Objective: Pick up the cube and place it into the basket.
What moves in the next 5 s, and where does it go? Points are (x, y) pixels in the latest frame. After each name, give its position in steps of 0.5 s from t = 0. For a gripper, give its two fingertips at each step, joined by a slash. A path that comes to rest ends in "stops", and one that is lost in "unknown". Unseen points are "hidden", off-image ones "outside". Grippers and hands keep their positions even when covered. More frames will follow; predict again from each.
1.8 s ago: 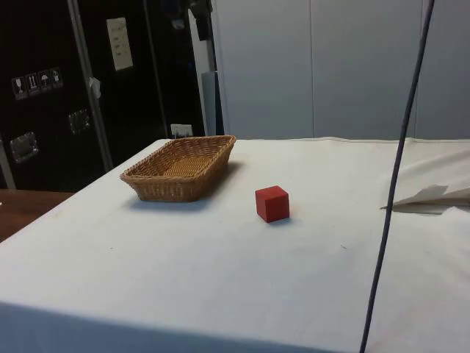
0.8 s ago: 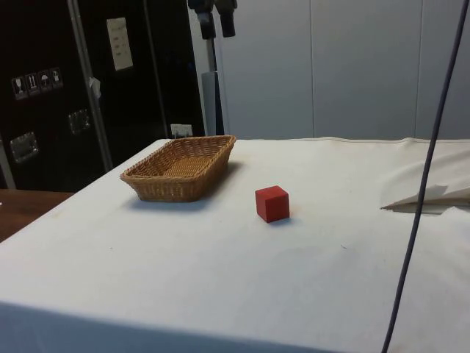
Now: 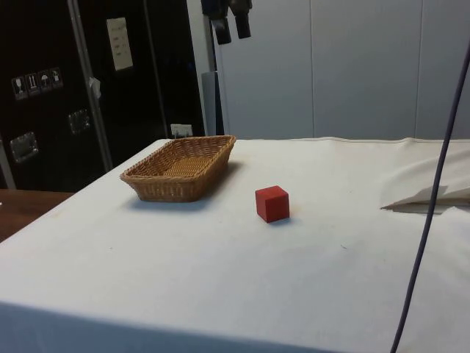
black two-finger gripper: (224, 42)/(245, 37) (230, 50)/(252, 40) (228, 56)/(255, 45) (227, 64)/(257, 51) (226, 74)/(259, 61) (225, 85)/(261, 70) (225, 99)/(265, 85) (228, 118)/(271, 101) (231, 132)/(276, 116) (234, 150)/(281, 133) (236, 159)/(284, 143)

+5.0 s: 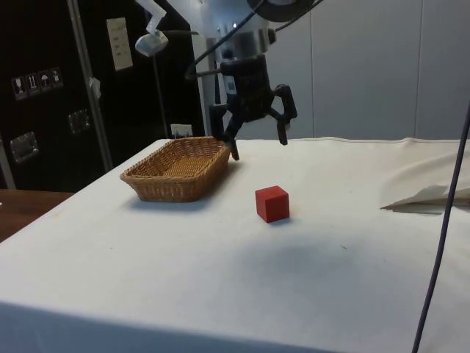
black two-finger gripper: (236, 159)/(284, 143) (237, 173)/(286, 160) (239, 180)/(287, 167) (241, 187)/(289, 175) (245, 193)/(290, 182) (250, 194)/(293, 183) (250, 197)/(292, 185) (252, 201)/(293, 188) (256, 207)/(297, 193) (252, 211)/(293, 196) (252, 211)/(293, 196)

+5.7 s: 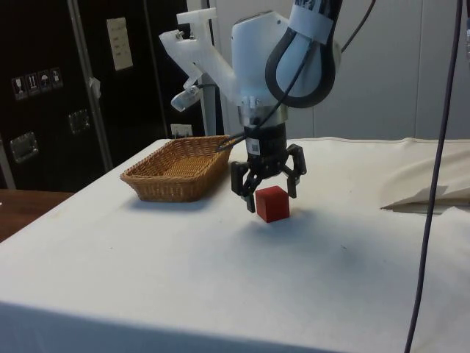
red cube: (272, 204) (274, 203) (273, 187) (272, 171) (271, 154) (269, 137) (265, 126) (262, 121) (258, 120) (255, 119) (252, 119)
black two-finger gripper: (252, 211)/(293, 196) (259, 213)/(287, 198) (259, 198)/(285, 184) (256, 155)/(282, 140) (254, 145)/(280, 130) (254, 143)/(280, 128) (252, 136)/(276, 120) (250, 131)/(272, 115) (248, 130)/(267, 114) (247, 129)/(263, 113) (244, 128)/(259, 112)

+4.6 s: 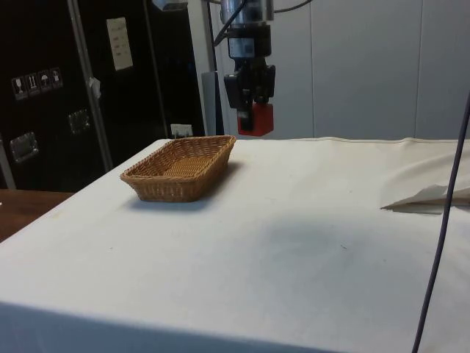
red cube: (255, 119) (251, 118) (244, 118) (231, 117) (218, 118) (207, 121) (199, 126) (191, 128) (181, 132) (180, 137) (181, 139)
black two-finger gripper: (247, 129)/(262, 113) (244, 128)/(258, 112) (236, 129)/(250, 112) (225, 127)/(237, 111) (212, 127)/(223, 111) (202, 130)/(212, 115) (194, 135)/(204, 119) (186, 137)/(195, 121) (177, 141)/(186, 125) (176, 147)/(184, 130) (178, 149)/(185, 132)

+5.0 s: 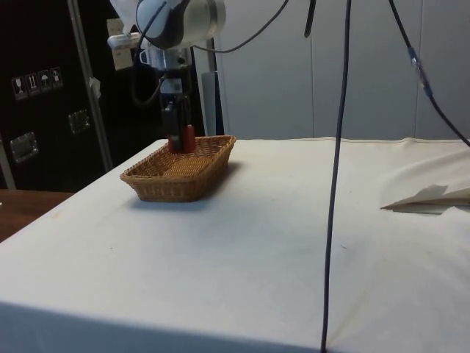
red cube: (181, 139) (184, 146) (185, 154) (185, 163) stops
black two-finger gripper: (178, 149)/(185, 132) (180, 156)/(187, 139) (181, 164)/(188, 148) (181, 173)/(188, 156) (181, 175)/(188, 158) (180, 174)/(188, 158) (180, 174)/(188, 157) (180, 174)/(188, 157) (180, 174)/(188, 158) (179, 173)/(188, 157) (176, 170)/(187, 154)

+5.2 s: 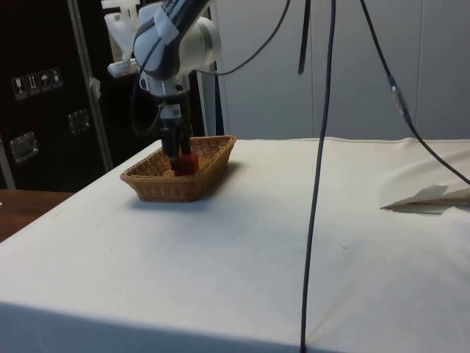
black two-finger gripper: (175, 169)/(187, 153) (172, 159)/(183, 145) (169, 145)/(180, 133) (167, 133)/(179, 120) (169, 127)/(180, 114) (171, 121)/(181, 109) (172, 117)/(181, 105) (173, 118)/(181, 104) (175, 119)/(180, 104) (183, 120)/(187, 105) (189, 121)/(192, 105)

